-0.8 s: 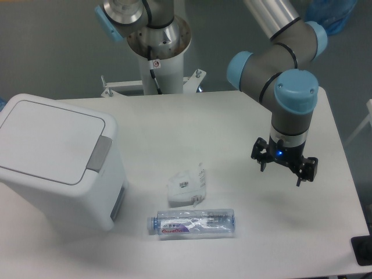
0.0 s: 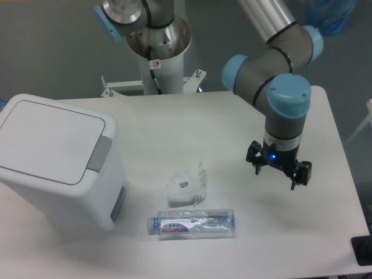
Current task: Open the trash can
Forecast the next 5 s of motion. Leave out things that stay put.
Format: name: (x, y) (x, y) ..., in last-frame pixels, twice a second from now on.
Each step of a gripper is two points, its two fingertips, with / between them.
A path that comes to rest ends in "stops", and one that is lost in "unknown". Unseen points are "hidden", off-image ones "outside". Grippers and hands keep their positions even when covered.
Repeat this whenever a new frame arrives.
white trash can lid: (48, 141) (48, 141) (48, 141) (48, 141) (48, 141) (48, 141) (48, 141) (48, 141) (48, 141) (42, 134) (19, 120)
gripper: (294, 187)/(261, 173) (288, 193)/(253, 186) (280, 209)/(242, 206) (269, 208)/(229, 204) (235, 202)/(192, 196) (179, 183)/(134, 173) (155, 175)/(111, 163) (143, 169)/(101, 156) stops

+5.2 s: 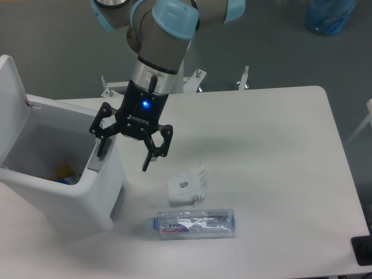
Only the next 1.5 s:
gripper: (143, 170)/(101, 156) (148, 168)/(105, 154) (228, 166)/(186, 157) (293, 183)/(254, 178)

